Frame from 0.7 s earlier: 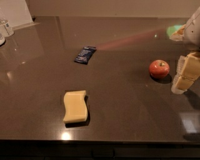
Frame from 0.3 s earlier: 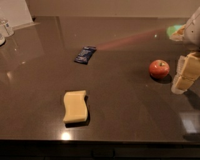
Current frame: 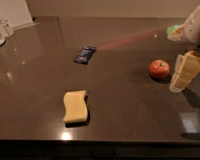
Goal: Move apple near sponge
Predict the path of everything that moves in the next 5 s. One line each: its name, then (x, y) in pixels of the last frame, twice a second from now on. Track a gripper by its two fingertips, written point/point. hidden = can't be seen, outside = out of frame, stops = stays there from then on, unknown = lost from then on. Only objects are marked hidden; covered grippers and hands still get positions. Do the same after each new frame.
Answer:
red apple: (159, 69) (159, 69) (159, 69) (159, 69) (159, 69) (159, 69) (159, 69) (155, 68) (145, 67) (136, 71) (130, 75)
robot gripper: (175, 89)/(169, 38) (165, 85)/(163, 40) (160, 83)/(161, 42) (159, 82)/(161, 44) (157, 81)/(161, 47) (159, 82)/(160, 53) (157, 79)/(156, 61) (154, 78)/(152, 60) (145, 78)/(142, 59) (136, 83)/(131, 62) (131, 88)/(125, 64)

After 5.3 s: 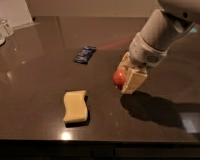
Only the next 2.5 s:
red apple: (125, 79) (116, 87) (110, 91) (105, 94) (104, 93) (104, 93)
robot gripper: (126, 92)/(119, 68) (117, 100)/(109, 77) (111, 104)/(104, 81) (106, 107)/(100, 84) (104, 107)/(98, 84) (104, 106)/(98, 83)

